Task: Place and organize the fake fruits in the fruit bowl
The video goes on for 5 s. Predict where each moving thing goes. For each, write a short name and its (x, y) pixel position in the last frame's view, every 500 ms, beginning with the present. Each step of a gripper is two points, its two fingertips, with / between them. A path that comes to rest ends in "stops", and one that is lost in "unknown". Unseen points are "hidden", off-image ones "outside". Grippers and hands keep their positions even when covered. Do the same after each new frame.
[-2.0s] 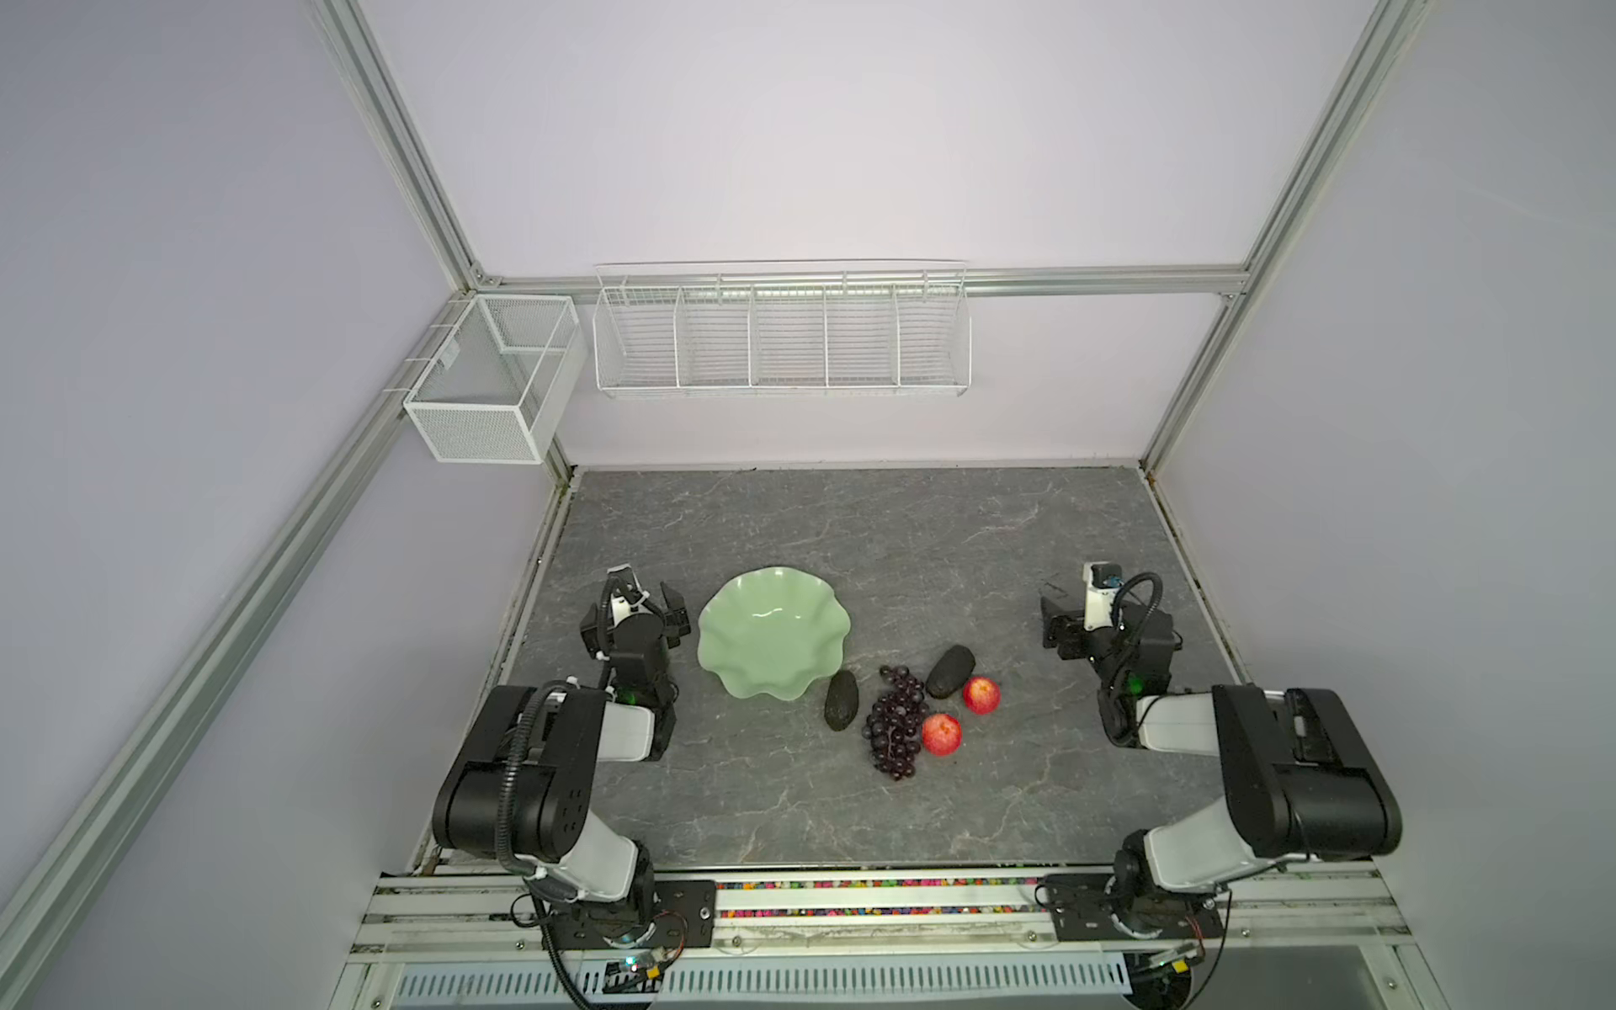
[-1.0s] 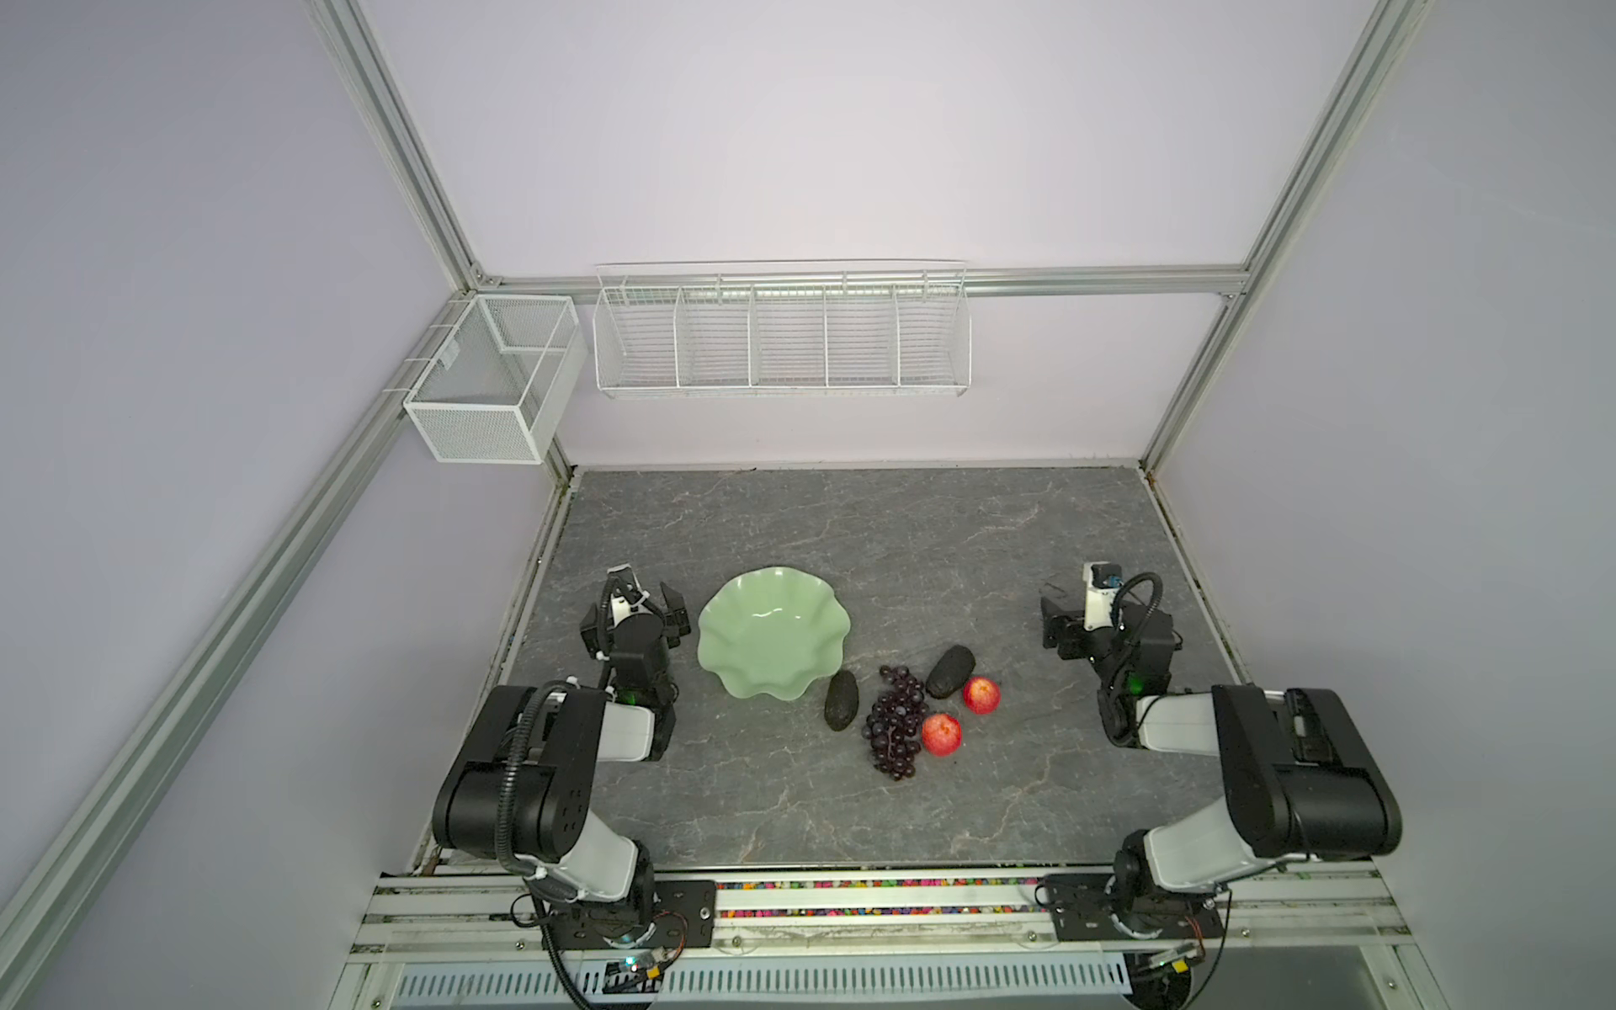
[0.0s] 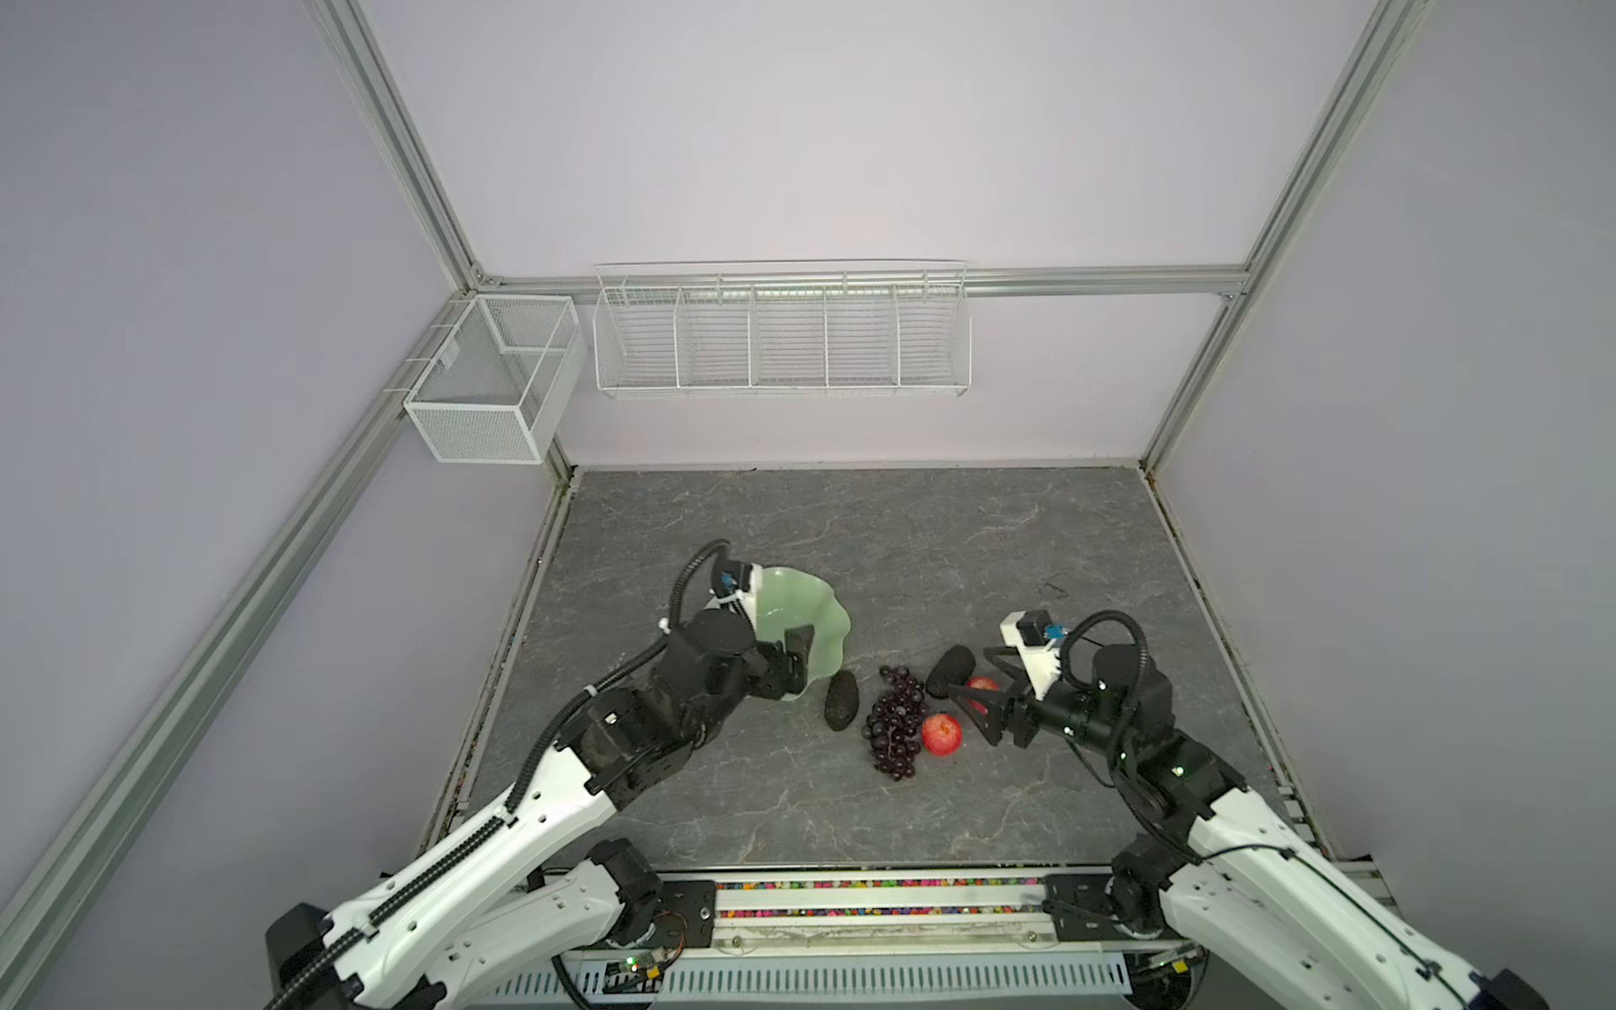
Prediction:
dark purple grape bunch: (894, 722) (894, 722) (894, 722) (894, 722) (896, 725) (903, 694) (895, 655) (821, 620) (780, 635) stops
robot's left gripper: (745, 621)/(806, 628) (839, 708)/(896, 725) (872, 708)/(921, 722) (871, 713)/(919, 727) (881, 716)/(914, 725) (894, 682)/(914, 687) (892, 657)/(910, 661) (778, 578)/(797, 577) (762, 626)/(783, 626) (750, 614)/(797, 614) (788, 622)/(835, 627)
robot's right gripper: (950, 689)/(984, 653) (946, 729)/(974, 685) (952, 731)/(981, 686) (953, 731)/(981, 686) (953, 730)/(982, 685) (962, 722)/(998, 682) (965, 718)/(1003, 680) (931, 740)/(952, 690) stops

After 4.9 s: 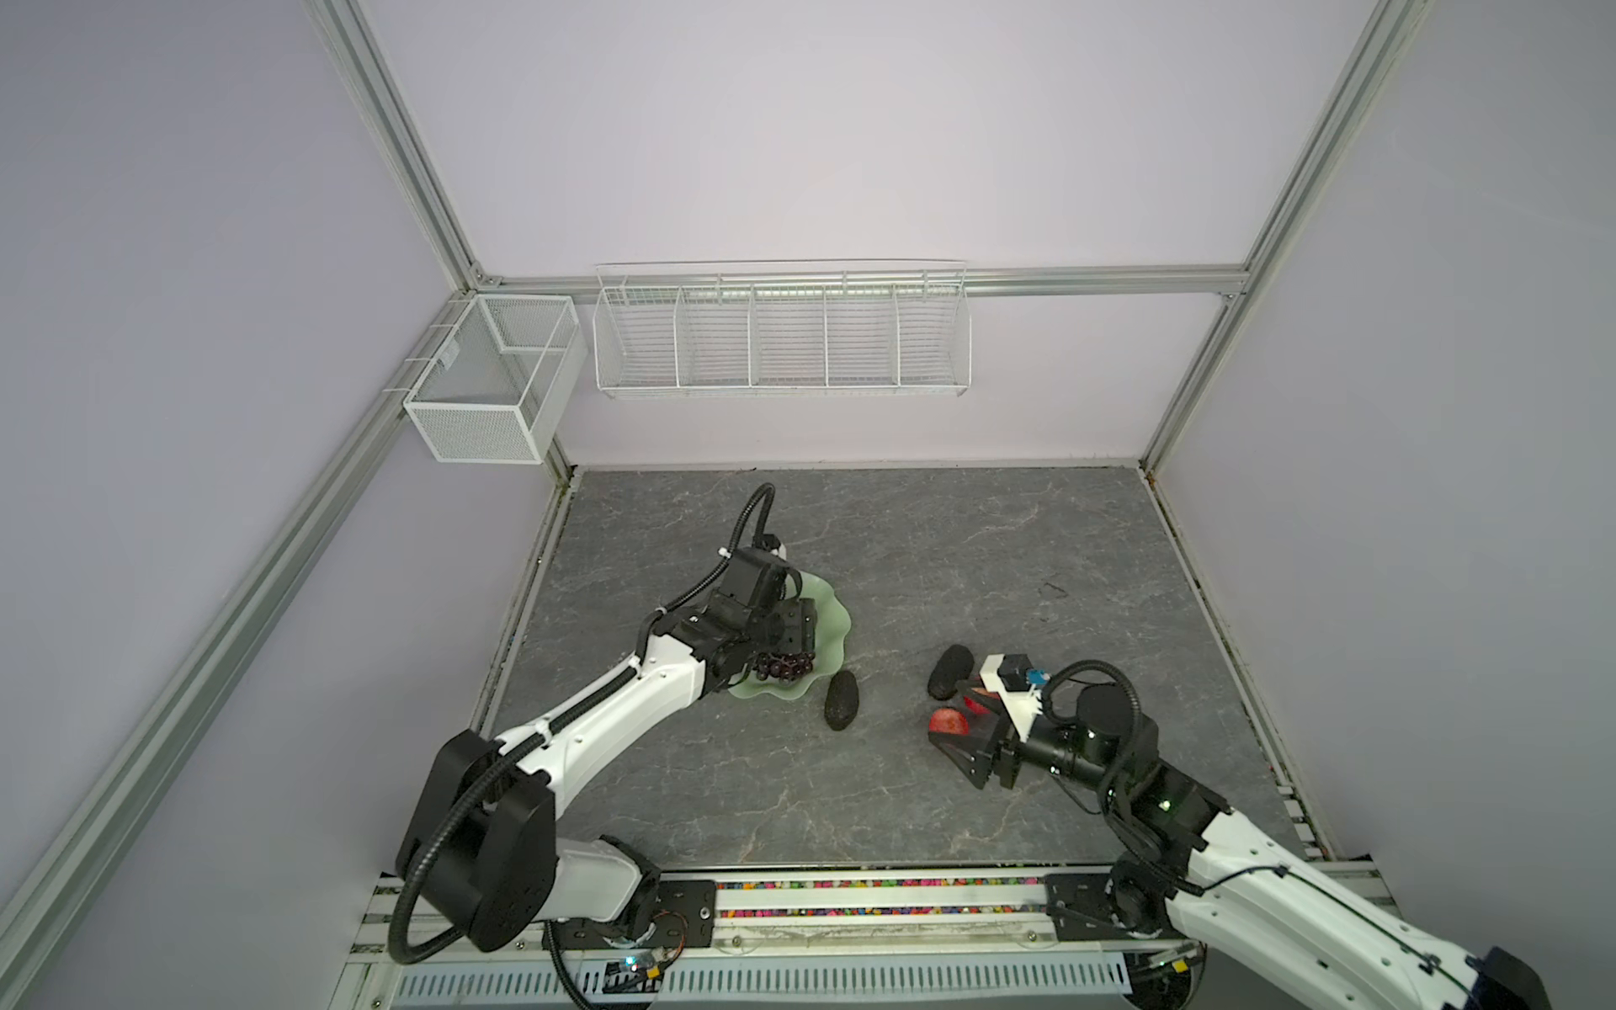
dark avocado: (841, 699) hidden hidden hidden hidden hidden hidden hidden (805, 626) stops
robot's left gripper: (768, 618)/(815, 619) (824, 686)/(873, 697) (826, 694)/(870, 701) (832, 698)/(870, 703) (856, 695)/(883, 700) (826, 639)/(855, 640) (798, 628)/(828, 630) (793, 614)/(839, 619) (897, 658)/(938, 673) (926, 657)/(965, 674) (924, 659)/(960, 675)
robot's right gripper: (929, 735)/(956, 687) (933, 739)/(960, 691) (935, 739)/(962, 690) (934, 739)/(962, 691) (935, 738)/(962, 690) (933, 742)/(960, 693) (932, 744)/(956, 694) (937, 735)/(965, 687) (975, 698)/(1014, 668) stops

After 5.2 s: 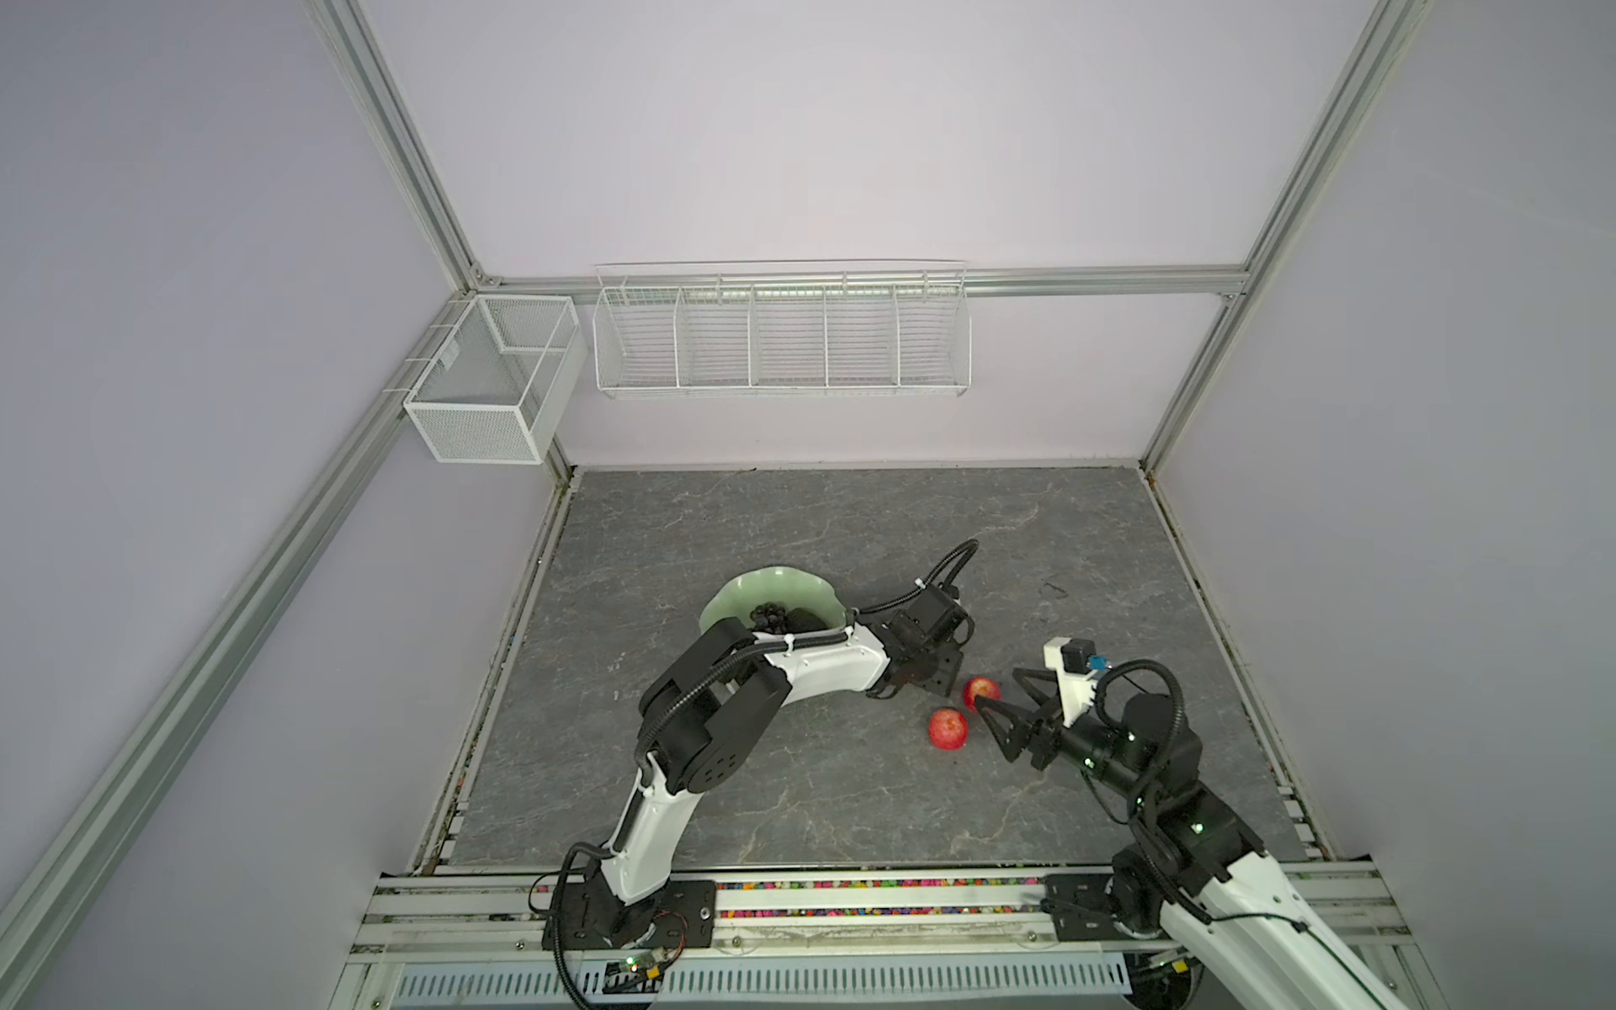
robot's left gripper: (924, 659)/(955, 673) (907, 641)/(932, 650) (807, 598)/(836, 601) (716, 628)/(744, 626) (711, 624)/(754, 624) (811, 630)/(855, 641) (902, 699)/(944, 721) (919, 719)/(960, 742) (925, 720)/(963, 741) (923, 707)/(954, 722) (875, 663)/(907, 672)
robot's right gripper: (975, 699)/(1013, 673) (974, 699)/(1012, 673) (926, 753)/(948, 709) (933, 743)/(956, 693) (935, 738)/(962, 691) (950, 719)/(984, 685) (982, 734)/(1021, 708) stops

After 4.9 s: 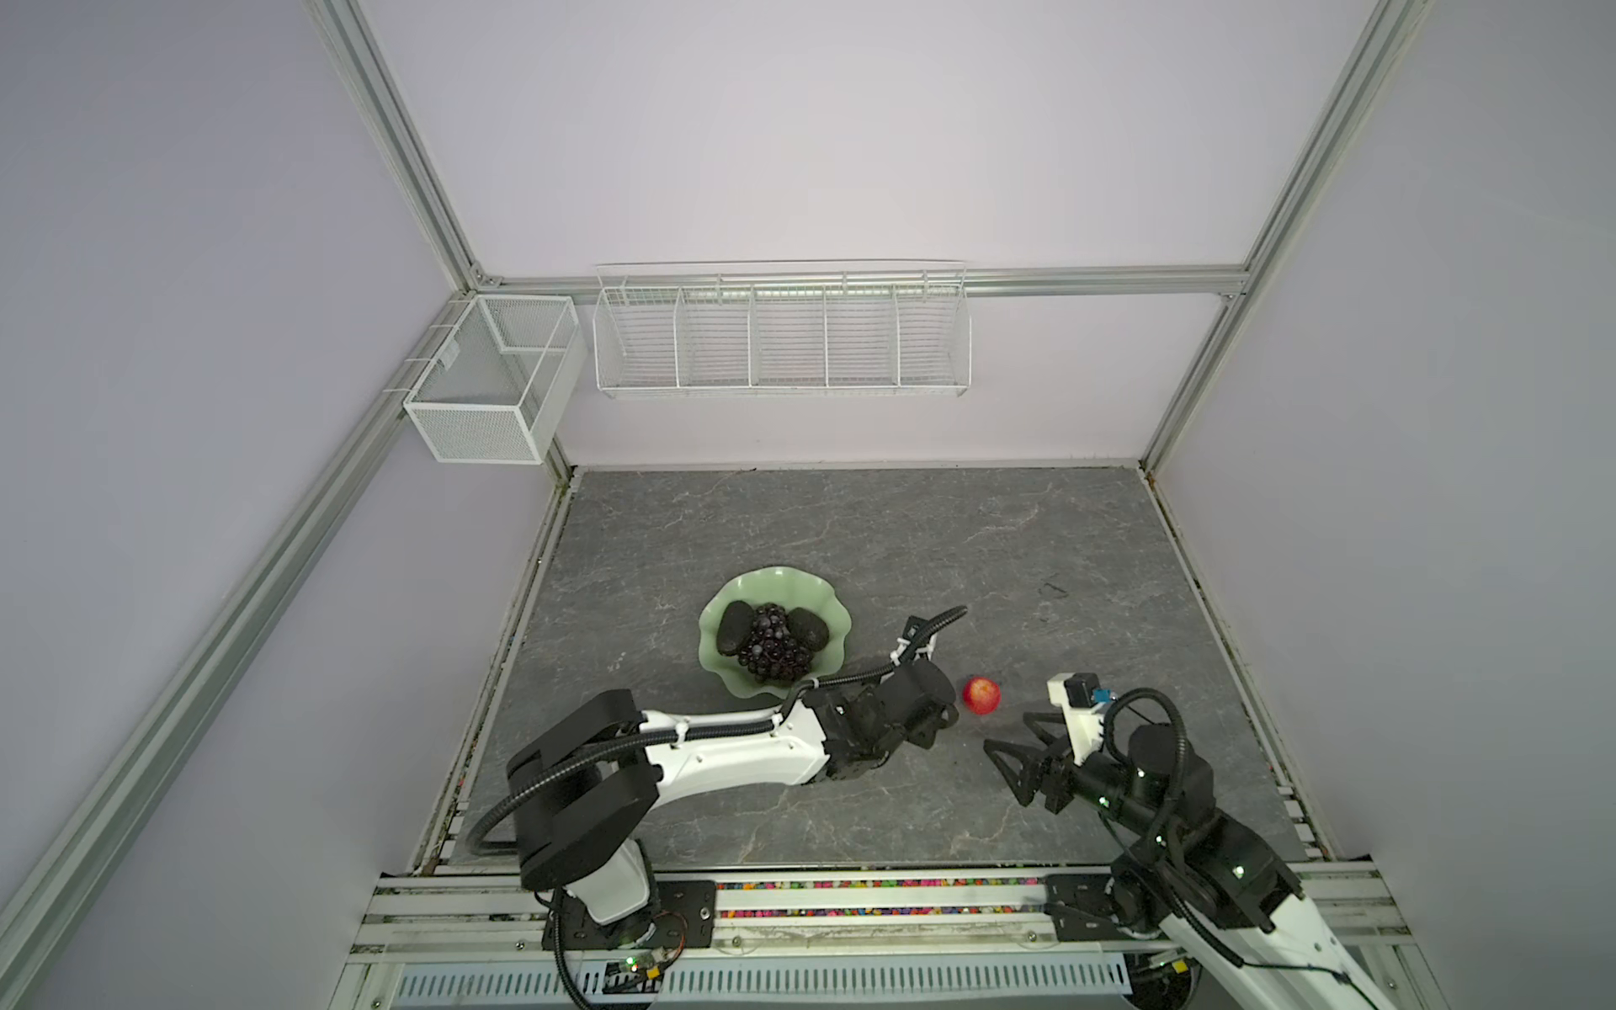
robot's left gripper: (904, 680)/(936, 692) (787, 616)/(818, 618) (769, 601)/(798, 603) (765, 596)/(806, 599) (842, 608)/(884, 619) (951, 677)/(989, 698) (973, 679)/(1010, 699) (963, 681)/(991, 695) (892, 638)/(922, 647) (779, 652)/(809, 655) (772, 657)/(802, 659)
robot's right gripper: (986, 743)/(1024, 718) (948, 704)/(986, 676) (947, 710)/(980, 671) (942, 710)/(975, 674) (971, 683)/(1011, 660) (996, 680)/(1036, 664) (998, 682)/(1038, 667) (998, 682)/(1038, 668) (988, 687)/(1023, 668) (932, 744)/(953, 702) (933, 739)/(956, 696)

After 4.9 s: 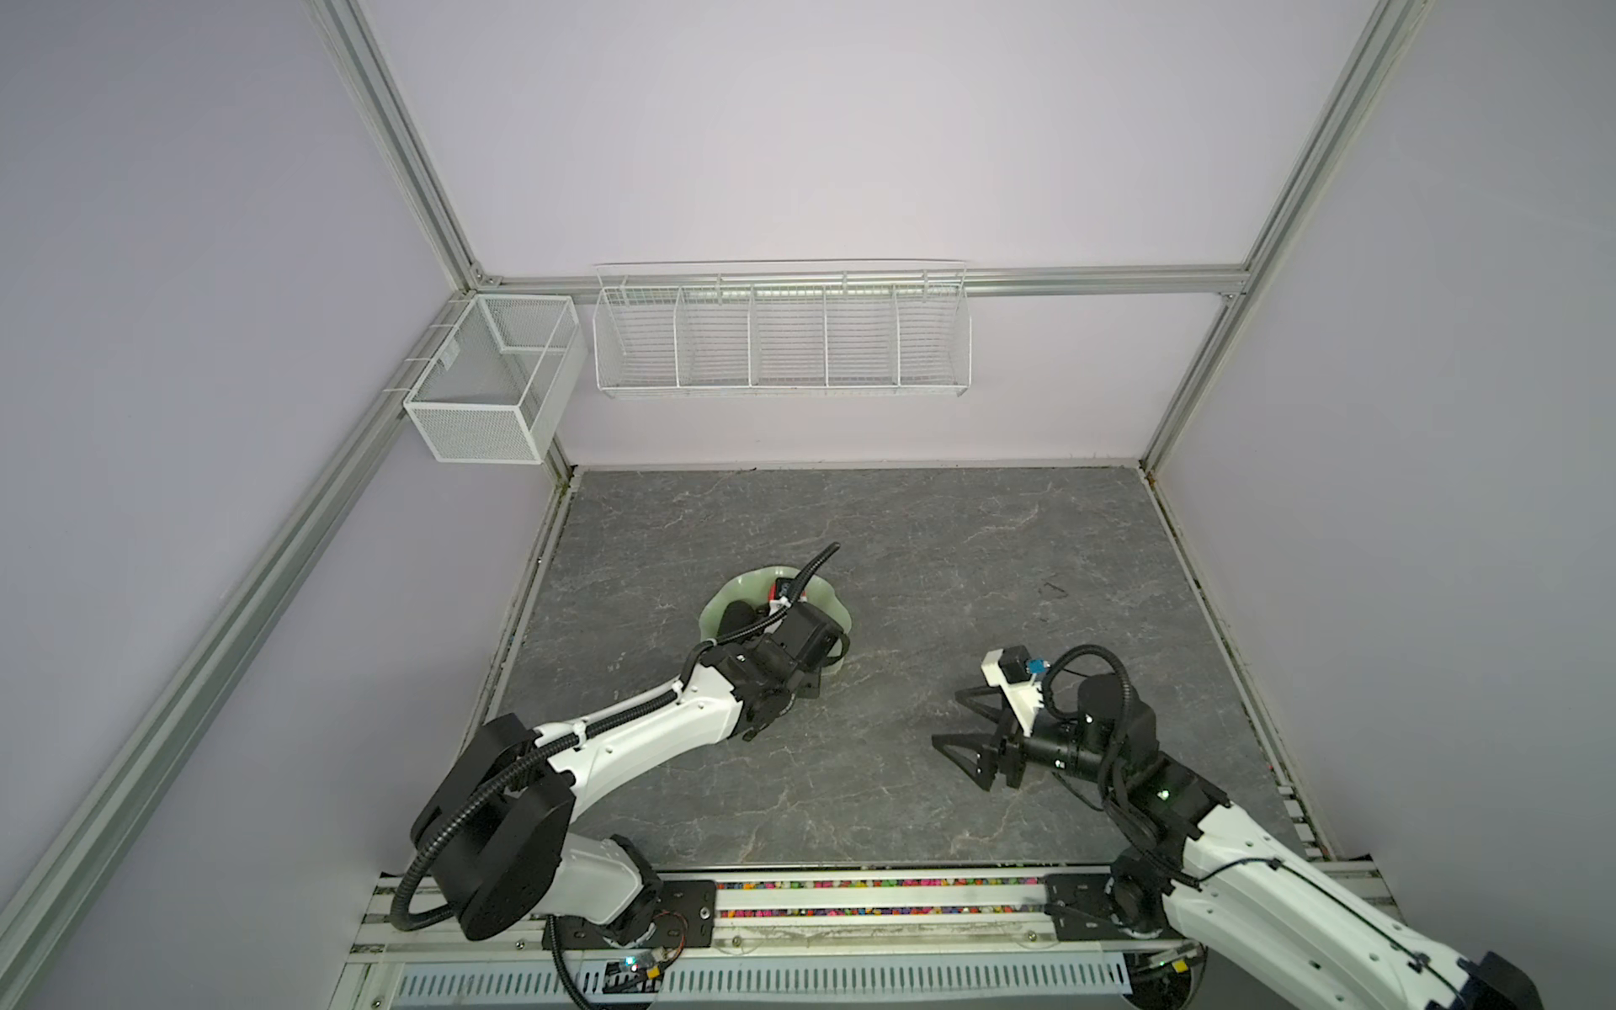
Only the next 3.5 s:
robot's left gripper: (772, 654)/(802, 657) (766, 658)/(809, 662) (704, 610)/(771, 607) (576, 624)/(645, 598) (568, 628)/(631, 604) (590, 606)/(657, 586) stops
robot's right gripper: (933, 740)/(955, 698) (934, 736)/(957, 694) (968, 689)/(1006, 660) (1048, 607)/(1108, 613) (1056, 613)/(1114, 616) (1051, 598)/(1107, 598) stops

